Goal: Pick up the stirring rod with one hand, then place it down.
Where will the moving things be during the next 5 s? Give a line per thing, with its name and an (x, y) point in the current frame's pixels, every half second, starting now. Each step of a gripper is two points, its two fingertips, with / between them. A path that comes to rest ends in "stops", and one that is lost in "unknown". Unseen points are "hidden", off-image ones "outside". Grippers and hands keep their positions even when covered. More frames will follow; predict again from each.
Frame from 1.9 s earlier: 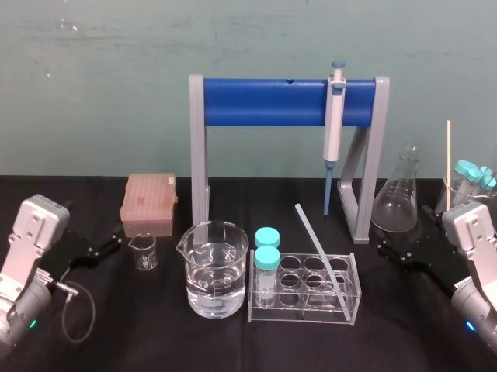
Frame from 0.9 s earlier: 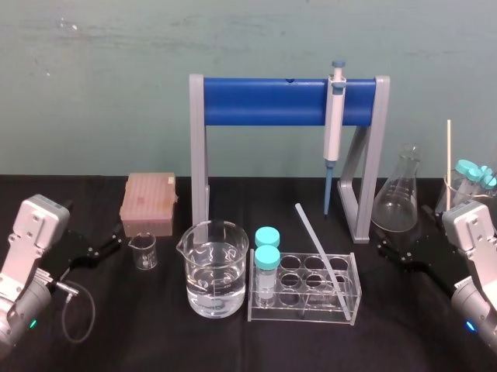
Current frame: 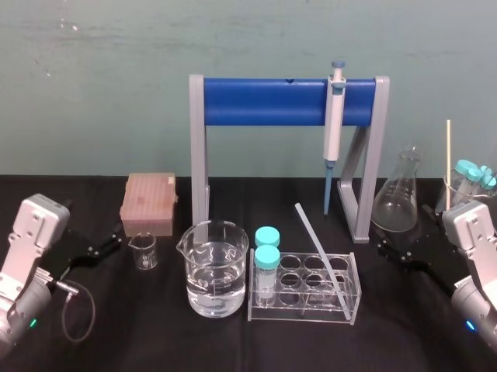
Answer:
translucent white stirring rod: (323, 261) (323, 261) (323, 261) (323, 261) (323, 261) (323, 261) (323, 261) (323, 261) (323, 261) (324, 260) (325, 230)
robot's right gripper: (377, 232)/(420, 211) (377, 232)/(420, 211) (385, 208)/(430, 186) (328, 217)/(367, 187) (289, 230)/(320, 200) (282, 233)/(311, 208) (283, 233)/(312, 207) (284, 230)/(308, 209) (292, 224)/(303, 215) (299, 221)/(301, 219) (303, 198)/(306, 196)

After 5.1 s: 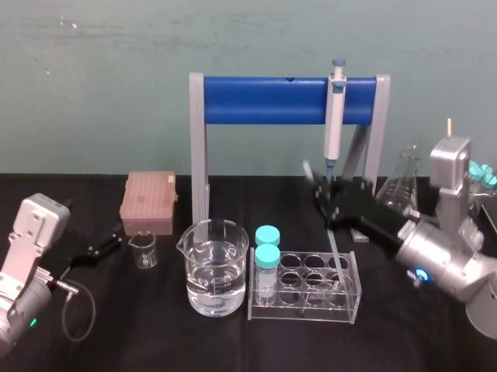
translucent white stirring rod: (325, 222) (331, 203) (336, 184) (340, 168) stops
robot's right gripper: (304, 176)/(307, 173) (321, 103)/(325, 101) (333, 130)/(337, 127) stops

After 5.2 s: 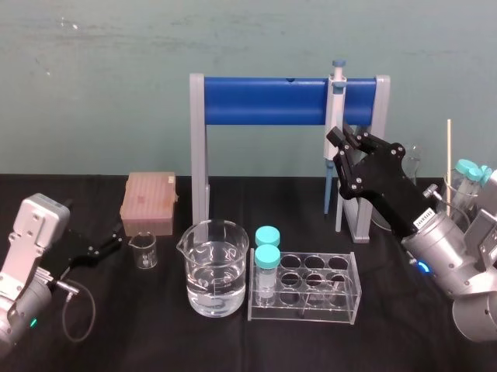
translucent white stirring rod: (340, 172) (336, 193) (334, 210) (333, 222) (333, 232) (329, 244) (327, 250) (325, 257) (324, 261) stops
robot's right gripper: (331, 131)/(335, 129) (325, 153)/(328, 150) (320, 172)/(323, 169) (320, 181)/(323, 178) (316, 193)/(320, 190) (310, 208)/(312, 206) (307, 214)/(310, 211) (303, 215)/(311, 207) (294, 221)/(317, 198) (304, 200)/(339, 170) (356, 193)/(399, 176)

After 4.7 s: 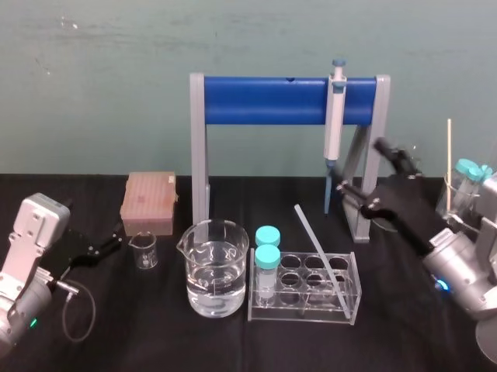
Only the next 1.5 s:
robot's right gripper: (335, 166)/(377, 143) (358, 224)/(399, 208) (361, 228)/(402, 213) (361, 228)/(402, 213)

